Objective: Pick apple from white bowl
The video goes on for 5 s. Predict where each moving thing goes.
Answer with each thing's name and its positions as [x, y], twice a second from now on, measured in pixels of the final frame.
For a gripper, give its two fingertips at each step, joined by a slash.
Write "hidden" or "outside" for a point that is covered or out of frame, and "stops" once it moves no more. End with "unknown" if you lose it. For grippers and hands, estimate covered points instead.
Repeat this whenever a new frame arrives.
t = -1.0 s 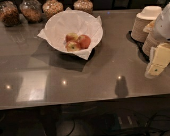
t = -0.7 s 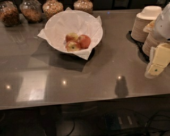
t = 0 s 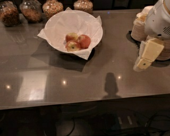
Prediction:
robot gripper with beige fingers: [137, 70]/[134, 23] [124, 61]/[122, 14] [112, 51]/[110, 5] [102, 45]/[98, 3] [94, 41]/[90, 3] [94, 41]/[89, 7] [93, 41]/[88, 13] [90, 37]/[86, 22] [88, 38]/[85, 25] [87, 42]/[84, 27] [86, 44]/[83, 29]

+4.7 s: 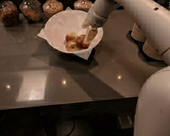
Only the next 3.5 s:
red apple: [84, 42] [84, 42] [84, 42] [84, 42] [84, 42] [84, 41] [82, 37] [82, 35]
robot gripper with beige fingers: [86, 43]/[83, 27] [86, 45]/[83, 29] [85, 46]/[83, 31] [85, 47]/[82, 33] [85, 48]/[82, 35] [85, 48]/[81, 35] [84, 44]/[80, 32] [83, 42]/[79, 29]

